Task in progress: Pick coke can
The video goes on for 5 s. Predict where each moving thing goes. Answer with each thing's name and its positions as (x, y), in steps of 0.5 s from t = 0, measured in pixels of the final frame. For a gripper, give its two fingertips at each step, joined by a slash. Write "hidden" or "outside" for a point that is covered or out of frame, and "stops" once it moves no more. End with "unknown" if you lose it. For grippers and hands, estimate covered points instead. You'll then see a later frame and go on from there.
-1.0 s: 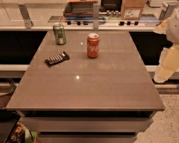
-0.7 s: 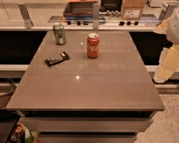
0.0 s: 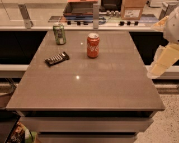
robot gripper: (150, 76)/(151, 28) (137, 72)/(145, 28) (126, 68)/(139, 30) (118, 65)/(132, 31) (112, 61)/(125, 32) (103, 57)/(118, 30) (99, 55)/(113, 30) (96, 54)/(110, 30) (94, 54)/(108, 32) (92, 54)/(106, 34) (90, 54)/(103, 34)

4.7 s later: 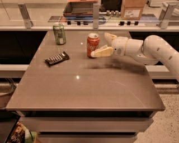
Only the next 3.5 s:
red coke can: (93, 46) (93, 46) (93, 46) (92, 46) (92, 46) (92, 42) (92, 38) (93, 35)
robot gripper: (92, 54)/(105, 34) (89, 54)/(102, 34) (88, 50)/(98, 36) (87, 47)/(95, 39) (87, 47)/(94, 39) (87, 43)/(94, 35) (87, 39)/(94, 31) (87, 37)/(95, 28)

